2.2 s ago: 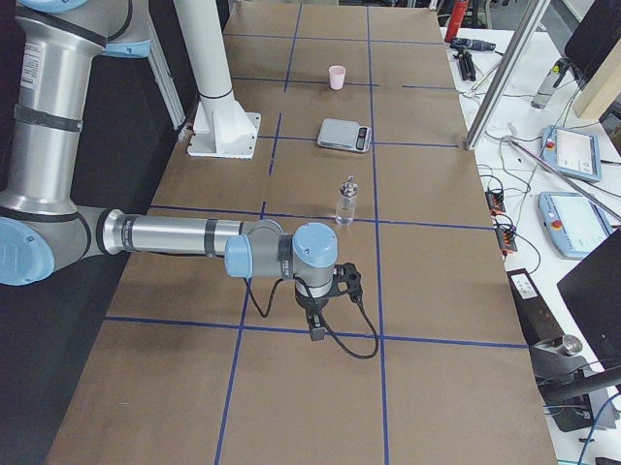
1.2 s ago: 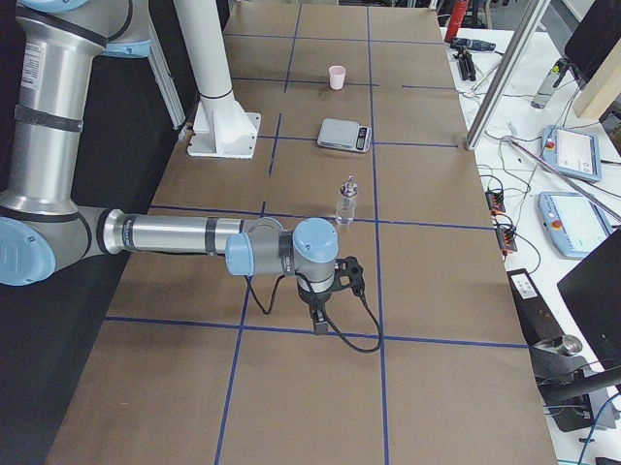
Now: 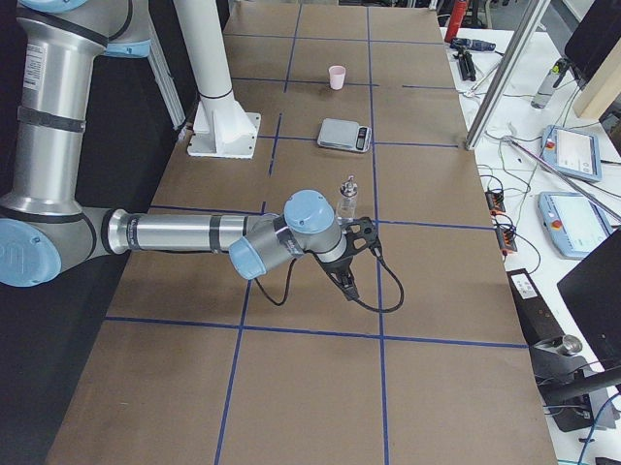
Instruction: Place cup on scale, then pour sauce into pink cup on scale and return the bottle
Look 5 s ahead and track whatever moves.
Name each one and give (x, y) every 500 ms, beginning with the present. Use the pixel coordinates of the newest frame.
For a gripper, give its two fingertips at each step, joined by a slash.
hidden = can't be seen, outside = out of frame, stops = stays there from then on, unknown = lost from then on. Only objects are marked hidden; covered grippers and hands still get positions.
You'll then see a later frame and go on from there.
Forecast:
pink cup: (337, 77) (337, 77) (337, 77) (337, 77) (337, 77) (337, 77) (337, 77) (339, 80) (340, 100) (342, 114) (342, 120)
robot's left gripper: outside (359, 16)/(353, 20) (341, 54)/(340, 59) (338, 63)/(337, 67) (337, 65)/(336, 69) (336, 68)/(336, 72) (337, 71)/(337, 73) (339, 74)/(339, 74) (341, 95)/(341, 95) (345, 111)/(345, 111) (343, 113)/(343, 114)
robot's right gripper: (344, 262)/(355, 292) (343, 263)/(353, 293) (340, 265)/(350, 296) (338, 265)/(349, 296) (337, 267)/(347, 298) stops

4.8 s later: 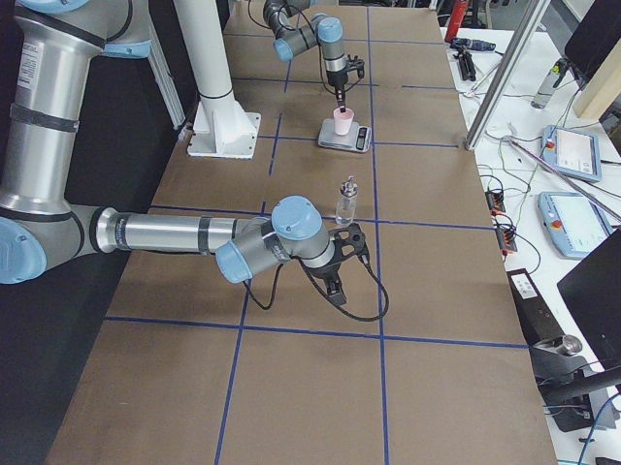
robot's left gripper: (343, 113)/(343, 113) (343, 112)/(343, 115) (341, 98)/(340, 108) (347, 57)/(341, 69) (370, 7)/(361, 20) outside outside stops
robot's right gripper: (333, 267)/(342, 298) (333, 266)/(343, 297) (335, 261)/(345, 292) (338, 228)/(347, 259) (329, 166)/(331, 195) (321, 144)/(321, 169) (312, 145)/(311, 167) (318, 162)/(319, 184) (324, 186)/(325, 208) (330, 195)/(331, 216) (334, 192)/(335, 212)

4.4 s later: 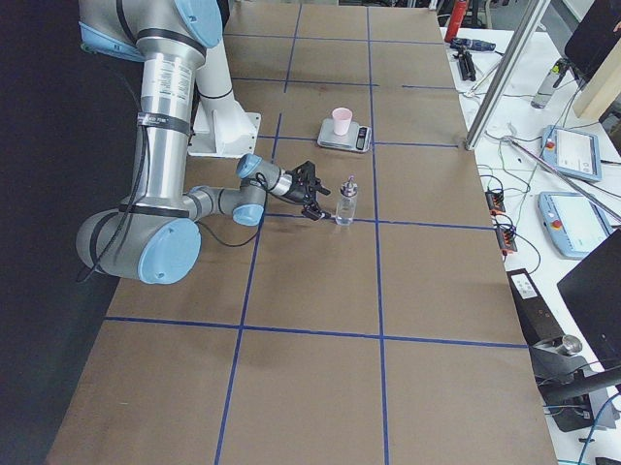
clear glass sauce bottle: (346, 202) (346, 202) (346, 202) (346, 202) (346, 202) (348, 201) (349, 199) (353, 185) (358, 164) (363, 143) (360, 136)
robot's right gripper: (329, 195)/(330, 216) (333, 193)/(335, 213) (338, 190)/(340, 210) (343, 187)/(344, 207) (351, 188)/(352, 208) (355, 190)/(356, 209) (359, 192)/(359, 205) (362, 174)/(363, 187) (366, 149)/(371, 157) (370, 129)/(375, 130) (361, 120)/(366, 112)

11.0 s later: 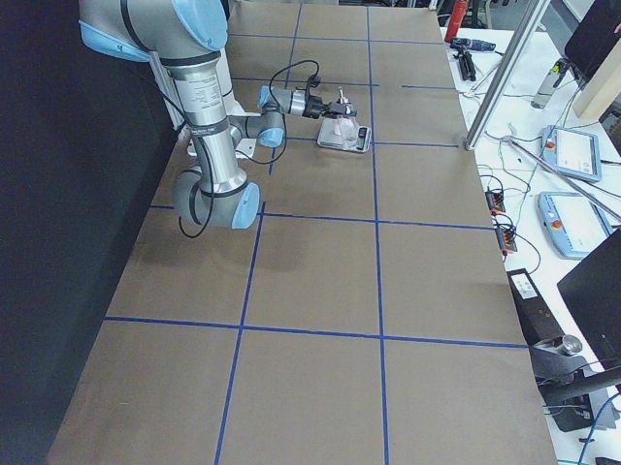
clear glass sauce bottle: (346, 123) (347, 137) (347, 151) (347, 166) (346, 182) (344, 186) (342, 188) (340, 190) stops
robot's right gripper: (352, 117)/(356, 114) (351, 116)/(356, 120) (358, 132)/(361, 142) (356, 157)/(357, 170) (356, 173)/(355, 186) (353, 177)/(353, 190) (350, 178)/(350, 191) (350, 181)/(350, 193) stops

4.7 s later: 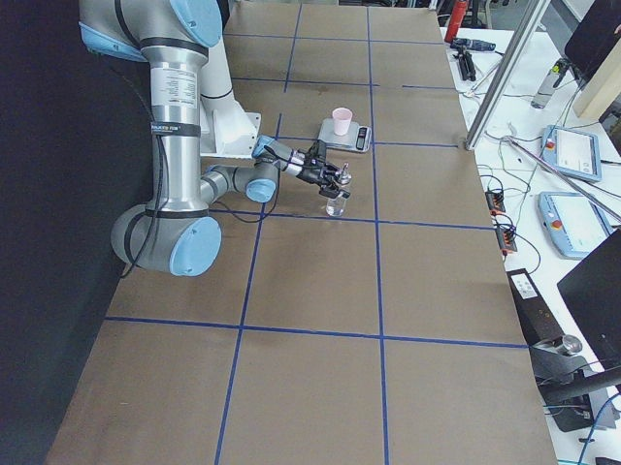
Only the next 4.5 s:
robot's right gripper: (349, 183)/(349, 196) (349, 184)/(349, 196) (349, 182)/(348, 197) (347, 179)/(347, 197) (339, 185)/(339, 203) (328, 185)/(328, 204) (319, 204)/(320, 224) (331, 220)/(333, 239) (349, 254)/(353, 276) (352, 291)/(357, 319)

